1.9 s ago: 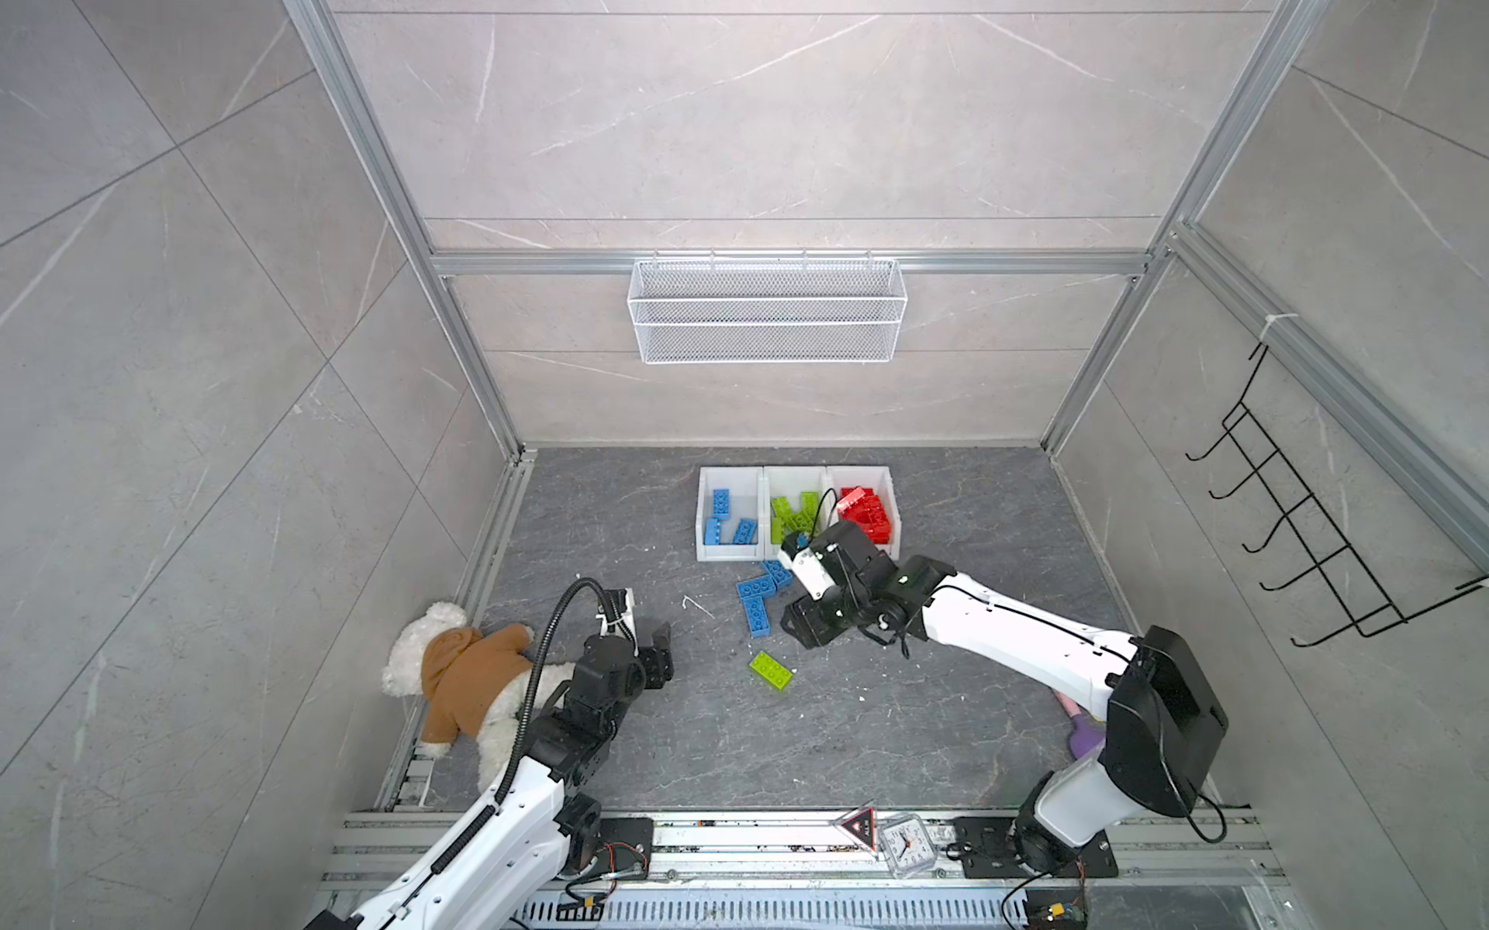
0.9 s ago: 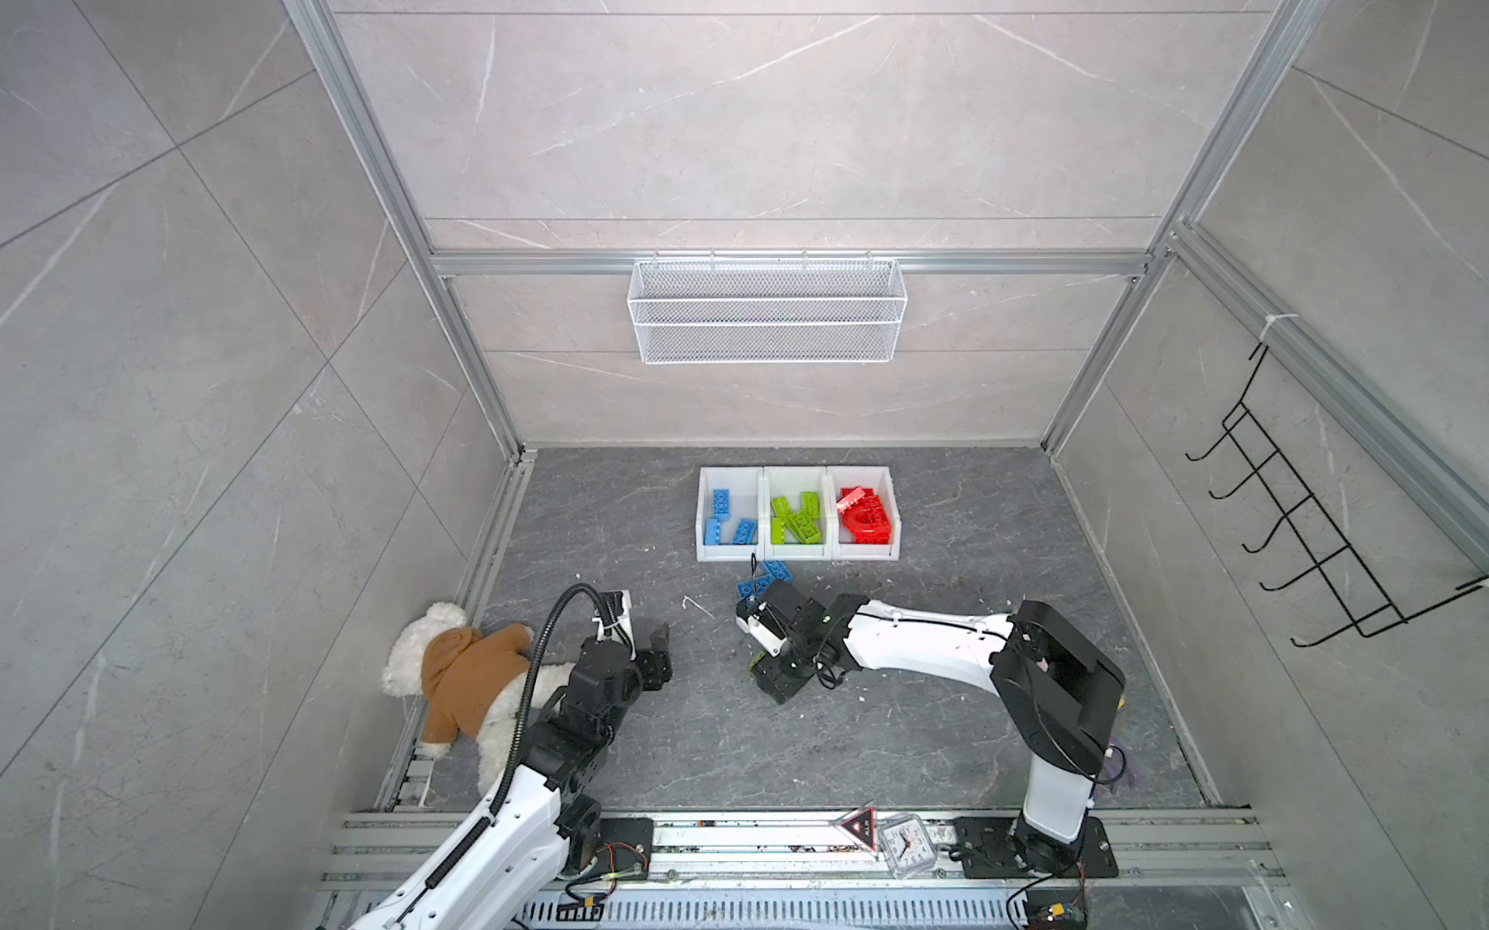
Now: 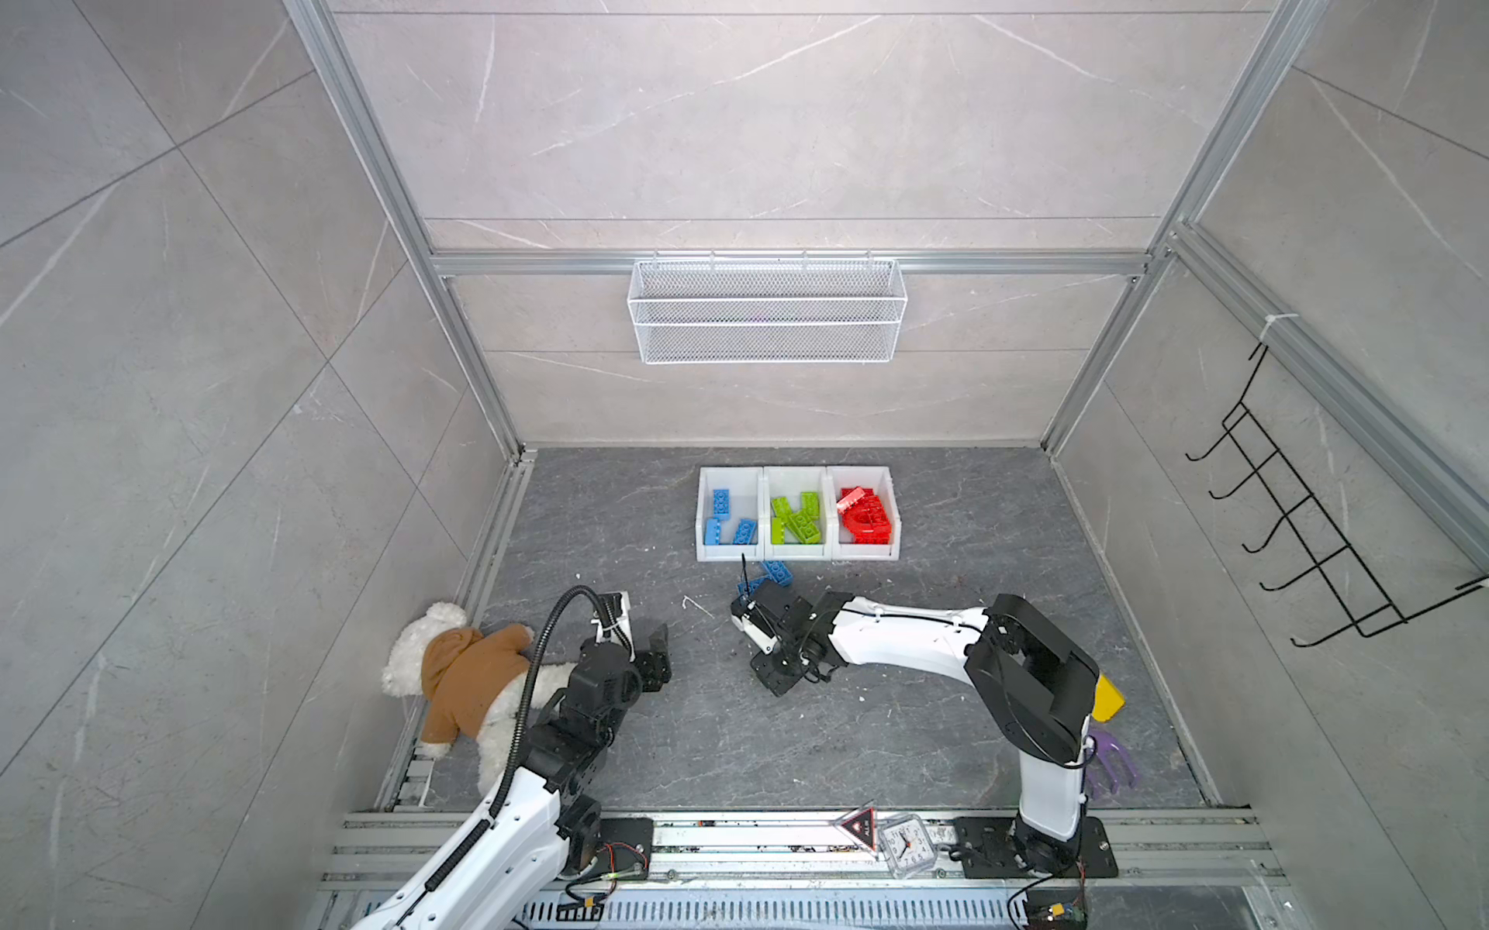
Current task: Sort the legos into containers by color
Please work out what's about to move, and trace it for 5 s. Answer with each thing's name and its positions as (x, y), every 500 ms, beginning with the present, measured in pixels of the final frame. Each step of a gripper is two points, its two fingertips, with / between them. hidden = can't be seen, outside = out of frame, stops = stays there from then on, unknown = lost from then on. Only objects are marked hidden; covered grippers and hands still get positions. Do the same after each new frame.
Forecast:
green lego brick: hidden (775, 646) (798, 563) (802, 509) stops
robot's left gripper: (620, 631)/(664, 628) (621, 632)/(664, 629) (619, 632)/(663, 629) (619, 632)/(663, 629) (619, 633)/(663, 630) (645, 624)/(689, 624) (716, 594)/(762, 593) (731, 594)/(777, 591) (747, 611)/(775, 609) (743, 620)/(771, 618) (744, 617)/(765, 616)
robot's right gripper: (763, 679)/(780, 664) (767, 654)/(782, 642) (787, 568)/(802, 562) (796, 505)/(811, 502) (790, 495)/(818, 491) (853, 494)/(895, 486) (899, 542)/(946, 539) (899, 551)/(944, 554) (883, 561)/(925, 563) stops

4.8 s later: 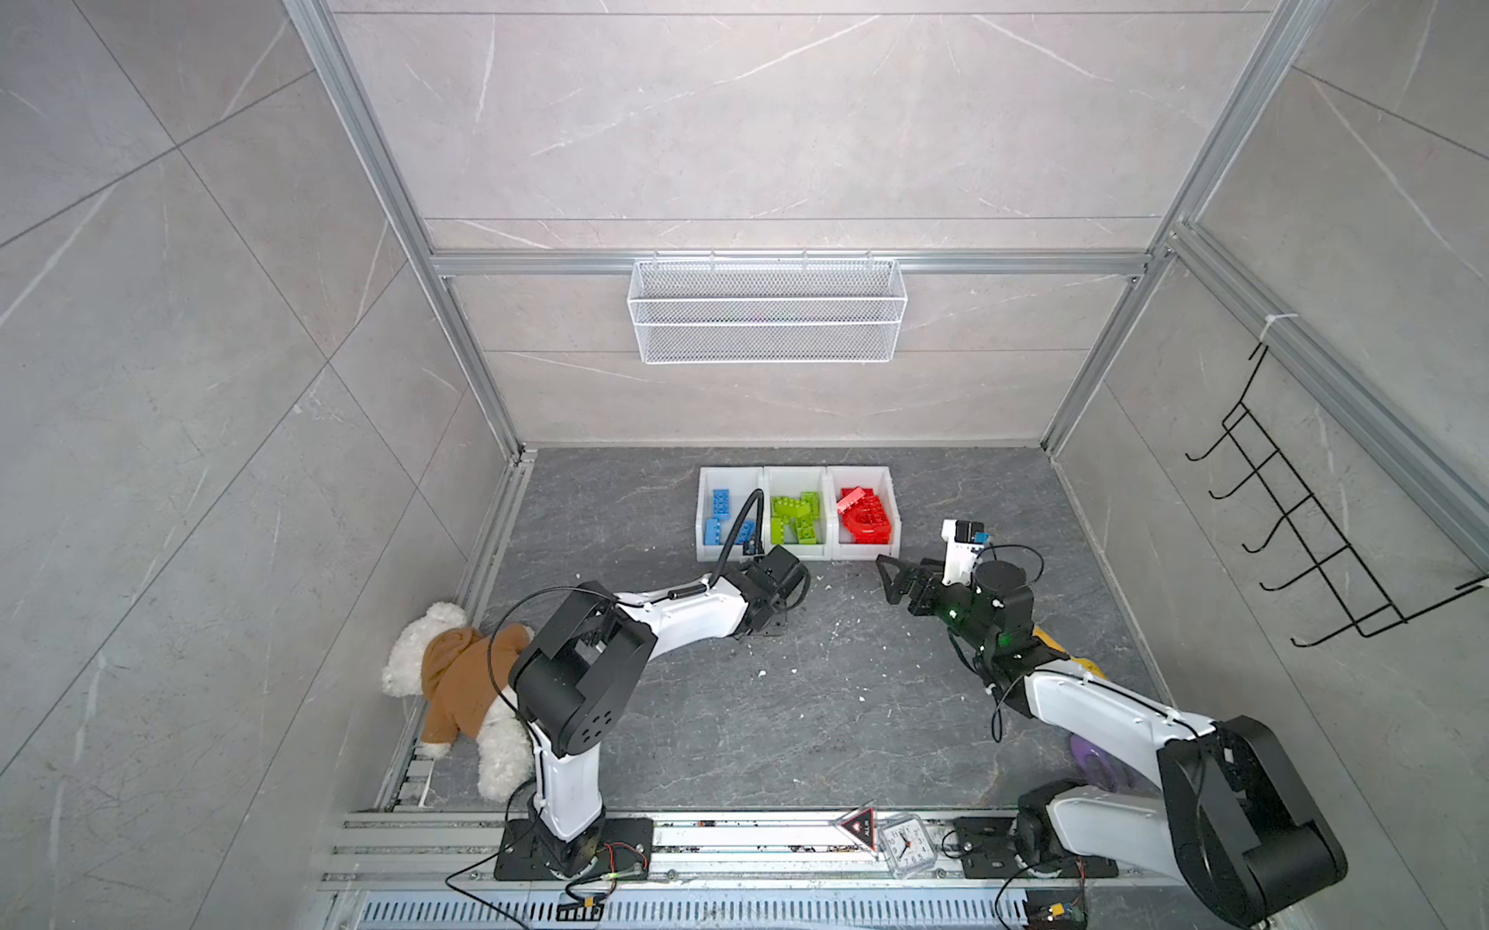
robot's left gripper: (742, 618)/(768, 617) (738, 621)/(755, 620) (730, 596)/(748, 596) (713, 514)/(730, 514) (725, 509)/(742, 511) (711, 504)/(749, 508) (720, 566)/(773, 570) (727, 596)/(782, 594) (726, 592)/(779, 589) (721, 593)/(773, 591) (704, 591)/(757, 590)

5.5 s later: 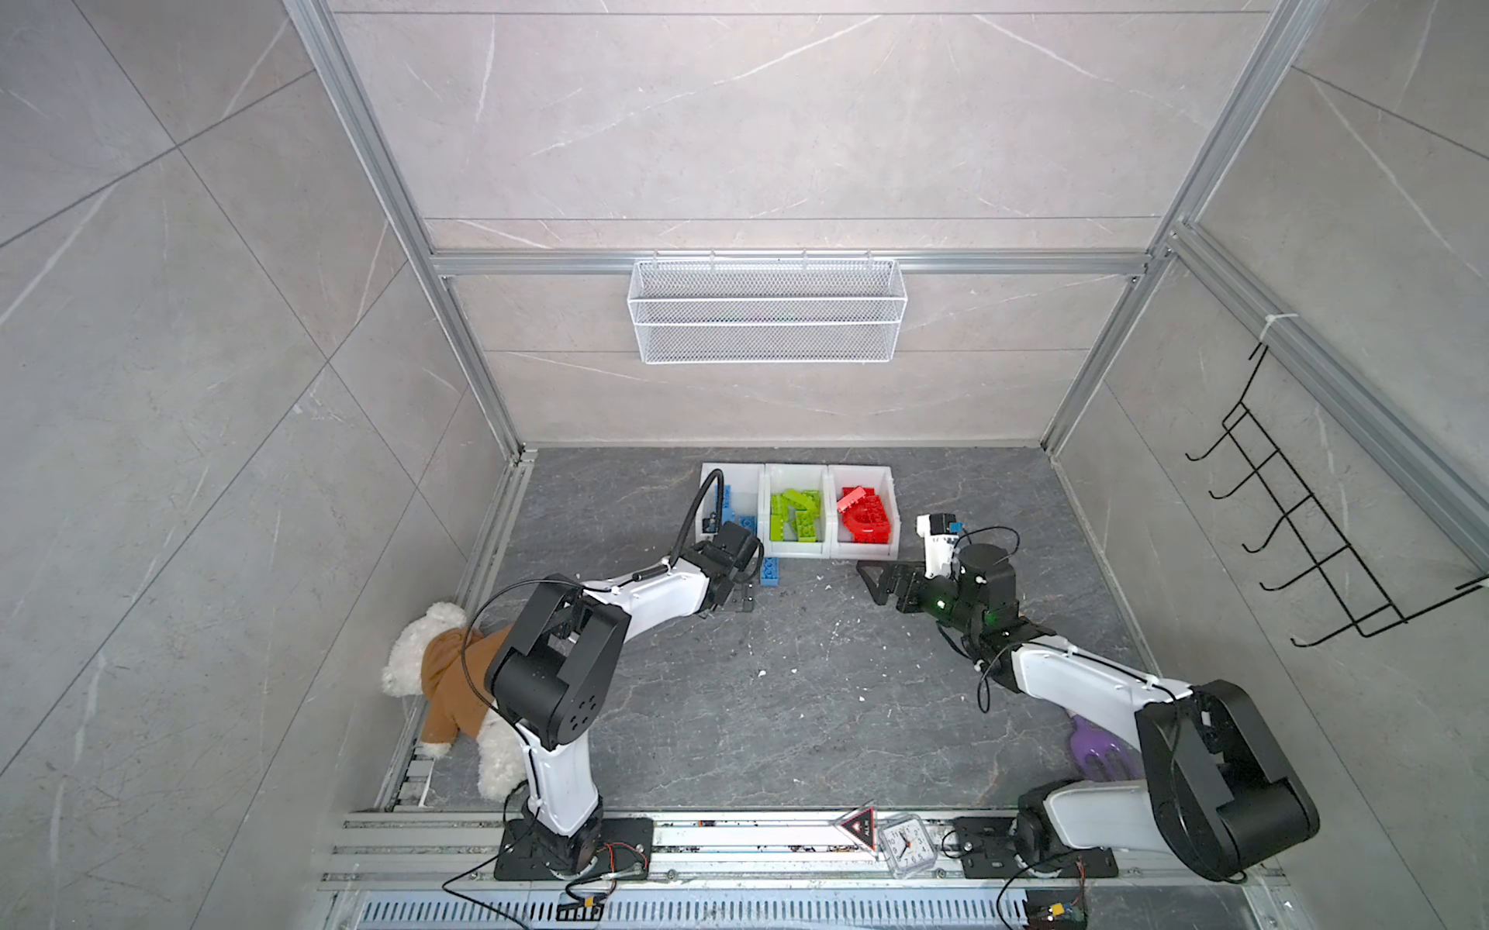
robot's left gripper: (684, 593)/(737, 593) (695, 581)/(747, 590) (697, 584)/(744, 592) (703, 584)/(741, 591) (701, 555)/(737, 560) (688, 580)/(739, 588) (694, 581)/(744, 589) (712, 571)/(757, 577) (726, 576)/(764, 585) (728, 574)/(752, 580) (731, 578)/(744, 582)

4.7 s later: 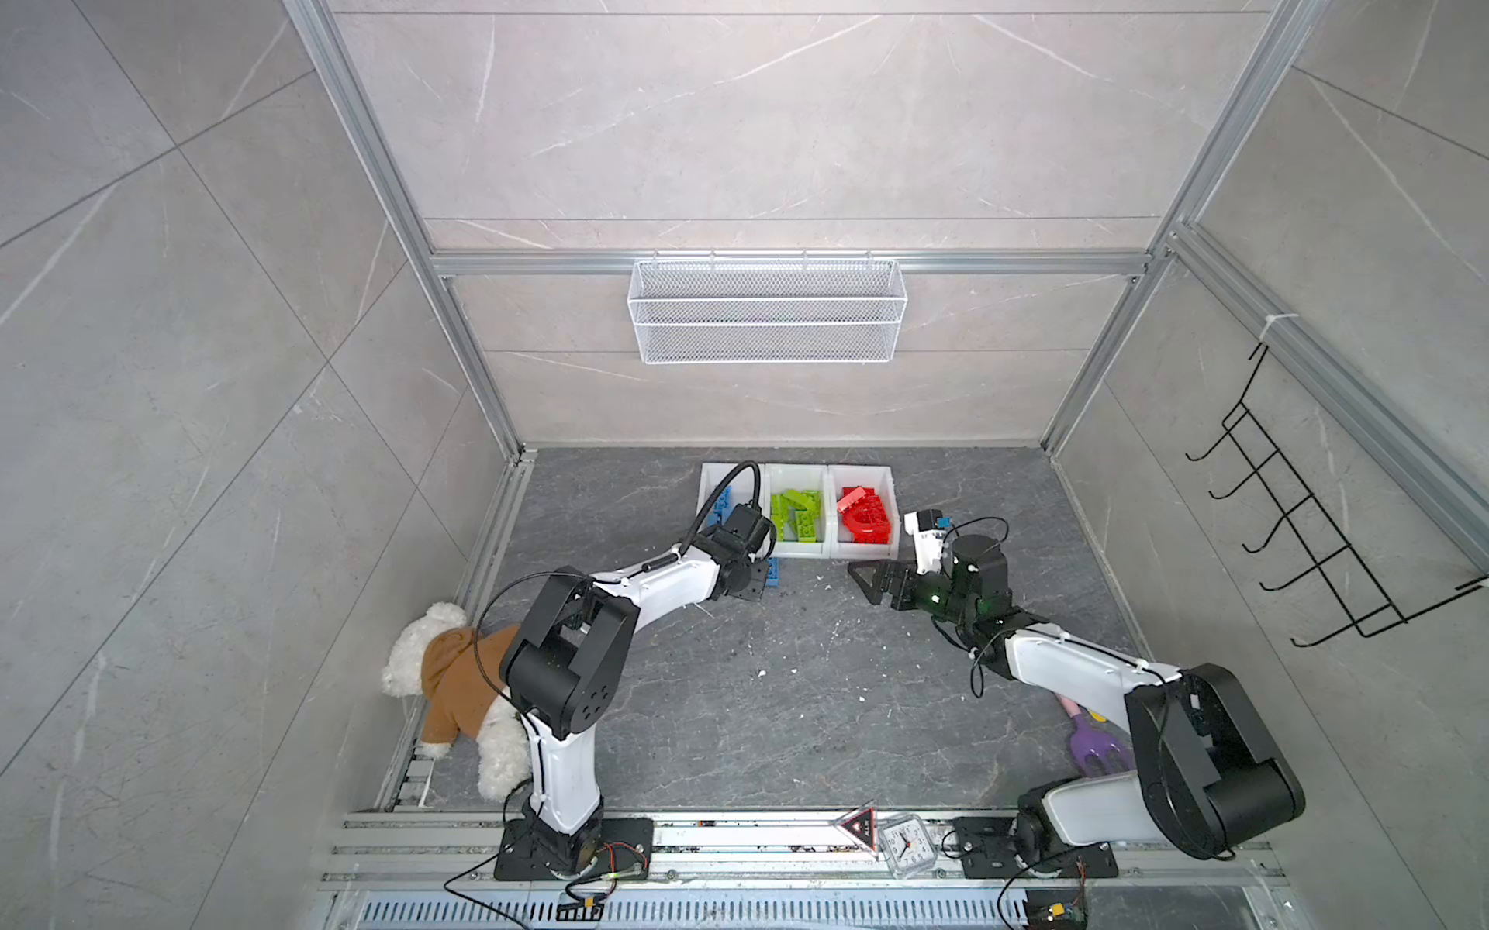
robot's left gripper: (733, 576)/(752, 581) (729, 565)/(742, 568) (721, 493)/(734, 495) (705, 488)/(753, 496) (716, 536)/(768, 549) (743, 560)/(789, 571) (747, 559)/(788, 568) (751, 566)/(786, 573) (760, 570)/(780, 576) (751, 580)/(768, 585) (726, 558)/(744, 562)

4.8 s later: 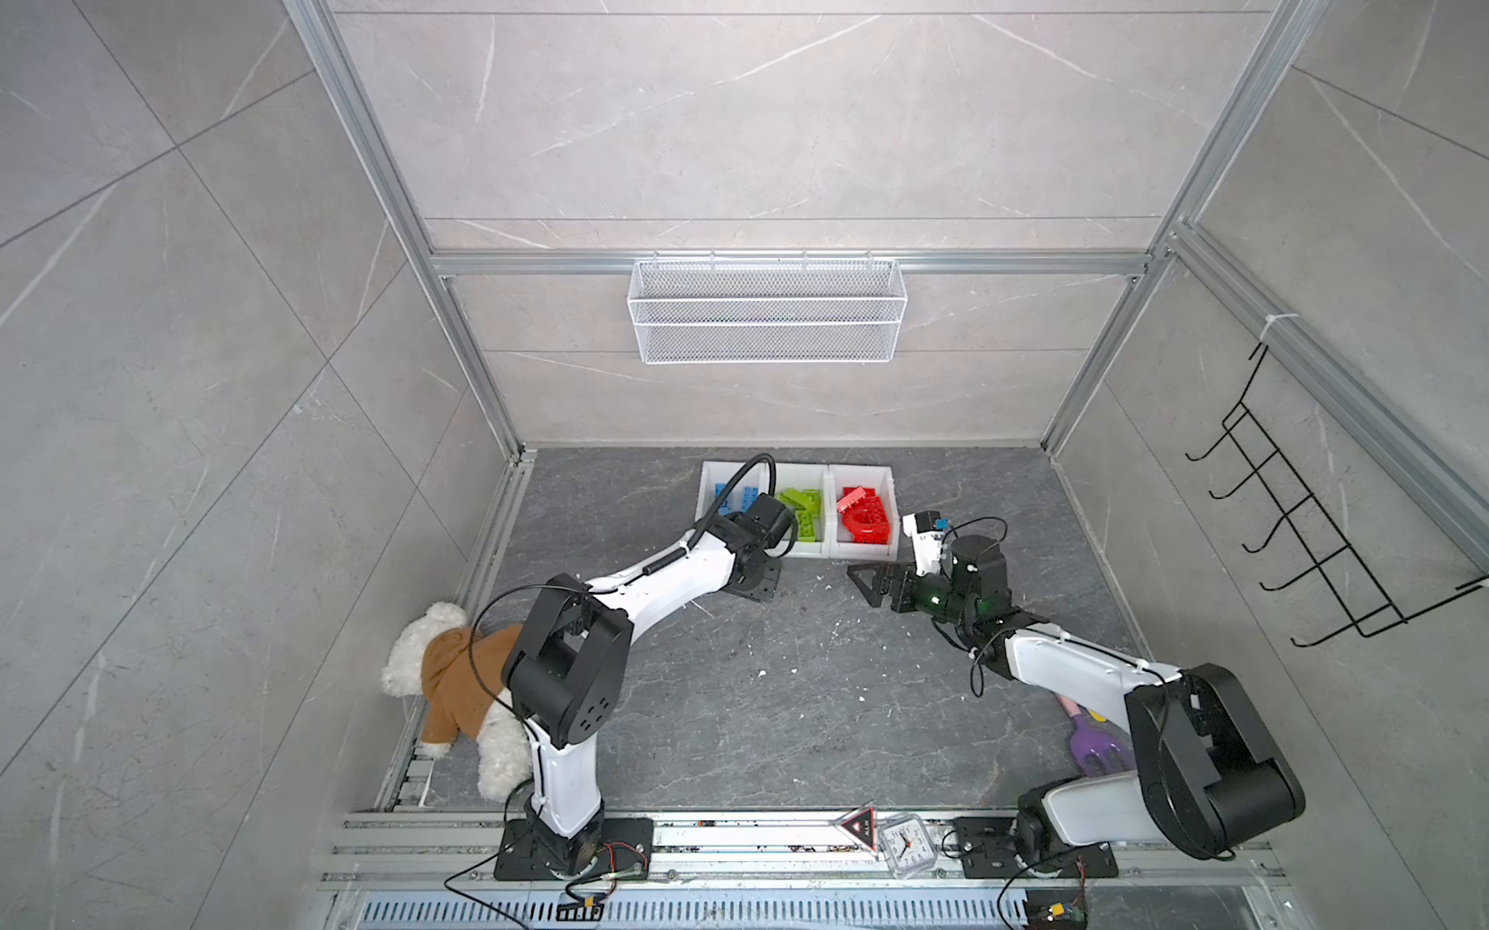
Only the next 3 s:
robot's left gripper: (738, 579)/(756, 584) (711, 502)/(729, 505) (719, 490)/(755, 499) (662, 514)/(715, 525) (526, 624)/(587, 608) (550, 592)/(607, 582) (556, 596)/(613, 587)
robot's right gripper: (849, 570)/(884, 570) (849, 570)/(884, 570) (849, 571)/(884, 570) (854, 565)/(892, 564) (938, 555)/(995, 565) (949, 575)/(1008, 581) (948, 569)/(1007, 575)

